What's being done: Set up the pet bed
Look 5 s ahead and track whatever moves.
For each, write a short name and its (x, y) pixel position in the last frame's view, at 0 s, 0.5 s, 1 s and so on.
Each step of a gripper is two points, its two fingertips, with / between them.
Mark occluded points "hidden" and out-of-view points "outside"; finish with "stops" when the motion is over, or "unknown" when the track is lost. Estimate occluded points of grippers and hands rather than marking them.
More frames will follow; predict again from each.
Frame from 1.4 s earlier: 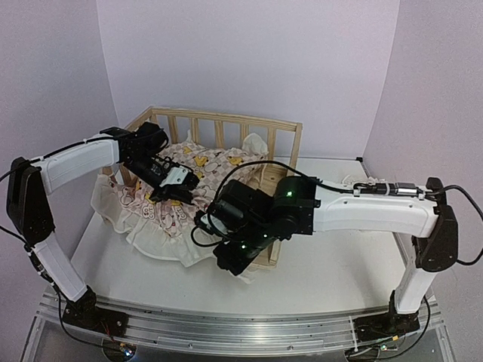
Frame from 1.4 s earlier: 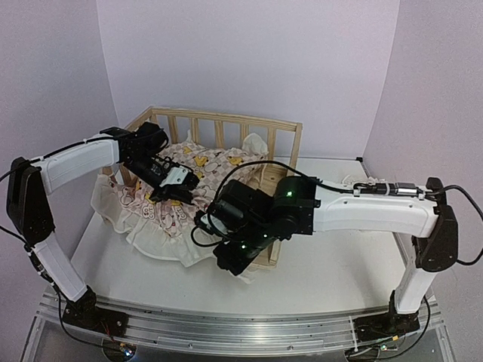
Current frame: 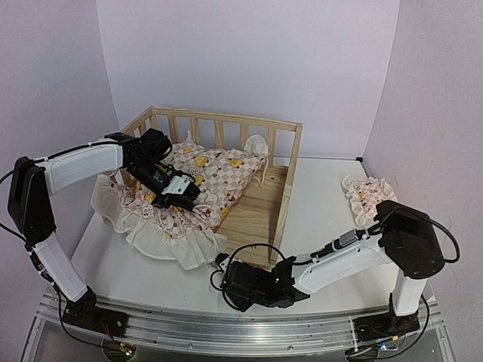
large pink checkered cushion with white ruffle and ties: (180, 198) (182, 201) (185, 203) (187, 206) (187, 206) (187, 206) (187, 206) (188, 205) stops
robot's left gripper: (195, 210)/(195, 210) (197, 211)/(197, 211) (232, 211)/(232, 212) (259, 194)/(249, 214) (270, 192)/(270, 202) (273, 203)/(273, 209) (273, 205)/(273, 205) (276, 196)/(276, 196) (283, 194)/(283, 194) (286, 189)/(286, 189) (292, 199)/(292, 199)
robot's right gripper: (230, 292)/(242, 282) (239, 285)/(239, 285) (251, 215)/(251, 215) (275, 196)/(275, 196) (275, 196)/(275, 196) (282, 188)/(282, 188) (288, 184)/(300, 181) (314, 192)/(324, 195) (303, 200)/(312, 207) (293, 194)/(299, 202) (288, 188)/(293, 199)

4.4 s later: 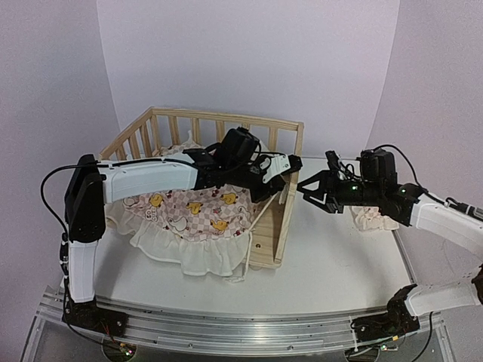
robot's left gripper: (286, 189)/(286, 190) (289, 197)/(289, 197) (291, 201)/(292, 201) (298, 200)/(298, 200) (295, 194)/(299, 207) (284, 206)/(282, 227) (280, 262)/(265, 285) (280, 271)/(263, 289) (270, 276)/(257, 295) (262, 280)/(264, 301) (252, 280)/(262, 295)
robot's right gripper: (297, 188)/(304, 197) (289, 190)/(294, 201) (292, 195)/(293, 196) (302, 196)/(302, 196) (310, 209)/(310, 209) (337, 202)/(337, 202) (343, 212)/(343, 212) (339, 221)/(339, 221) (338, 220)/(338, 220) (335, 219)/(335, 219) (331, 218)/(331, 218)

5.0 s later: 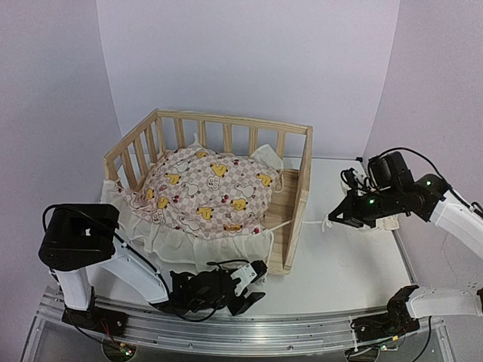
large pink checkered cushion with white ruffle and ties: (198, 206) (198, 206) (200, 204) (202, 200) stops
robot's left gripper: (253, 279)/(263, 294) (263, 280)/(263, 281) (280, 276)/(280, 276) (293, 221)/(293, 222) (287, 169)/(287, 169) (333, 180)/(333, 180) (343, 219)/(343, 219) (344, 222)/(333, 249) (354, 196)/(349, 226) (330, 196)/(324, 227) (319, 202)/(315, 231)
robot's right gripper: (331, 218)/(331, 218) (331, 217)/(331, 217) (347, 199)/(347, 199) (355, 184)/(355, 184) (327, 148)/(327, 148) (322, 148)/(322, 148) (330, 157)/(330, 157) (332, 174)/(332, 174) (337, 182)/(337, 182) (335, 207)/(335, 207) (327, 227)/(327, 227)

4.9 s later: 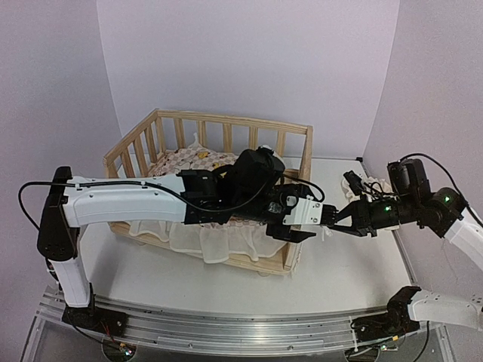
robot's left gripper: (317, 205)/(313, 234) (323, 212)/(319, 232) (320, 225)/(320, 225) (319, 219)/(319, 220) (320, 218)/(320, 219) (320, 218)/(320, 219) (320, 219)/(320, 219) (321, 220)/(321, 220) (321, 220)/(321, 220) (308, 247)/(308, 247) (305, 250)/(300, 261)
robot's right gripper: (327, 225)/(328, 225) (325, 228)/(325, 228) (325, 222)/(327, 224) (312, 257)/(320, 261) (296, 260)/(300, 261) (296, 259)/(298, 260) (295, 257)/(300, 255) (297, 264)/(301, 258) (291, 261)/(292, 259) (302, 243)/(302, 243) (310, 231)/(310, 231)

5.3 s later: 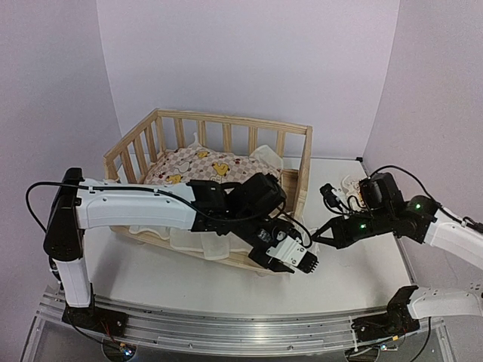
robot's left gripper: (304, 254)/(293, 272) (310, 231)/(304, 248) (317, 218)/(313, 237) (311, 222)/(308, 238) (309, 226)/(309, 226) (310, 229)/(302, 247) (314, 224)/(308, 236) (315, 220)/(314, 221) (304, 233)/(304, 234) (300, 234)/(300, 234) (300, 231)/(300, 231)
robot's right gripper: (314, 237)/(314, 237) (316, 238)/(317, 238) (312, 223)/(313, 224) (313, 216)/(313, 217) (314, 216)/(314, 217) (314, 216)/(314, 217) (313, 216)/(313, 217) (313, 215)/(314, 216) (308, 219)/(313, 235) (301, 223)/(306, 231) (297, 223)/(297, 224)

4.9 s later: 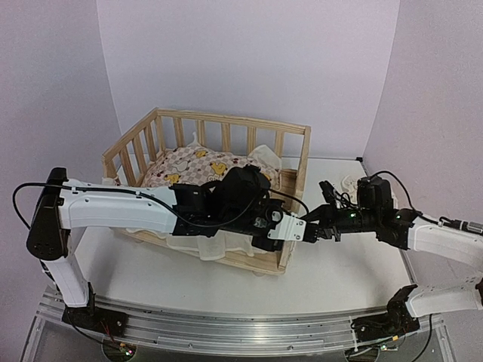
wooden pet bed frame: (211, 192) (211, 191) (211, 189) (211, 188) (210, 186) (210, 184) (210, 183) (209, 182) (208, 181) stops
large pink checkered cushion with white ruffle and ties: (202, 198) (203, 195) (205, 192) (207, 190) (207, 189) (206, 191) (205, 192) (205, 191) (205, 190) stops
robot's left gripper: (300, 232)/(300, 232) (306, 206)/(306, 206) (305, 219)/(305, 219) (311, 207)/(311, 207) (312, 211)/(312, 211) (313, 206)/(313, 206) (313, 204)/(313, 205) (311, 202)/(311, 203) (308, 205)/(308, 205) (305, 208)/(305, 208) (301, 207)/(301, 207)
robot's right gripper: (297, 223)/(298, 225) (308, 214)/(308, 214) (316, 204)/(316, 204) (316, 208)/(316, 208) (315, 211)/(315, 211) (314, 217)/(320, 222) (327, 212)/(333, 214) (311, 209)/(319, 211) (308, 209)/(313, 210) (306, 208)/(309, 208) (303, 208)/(306, 208)

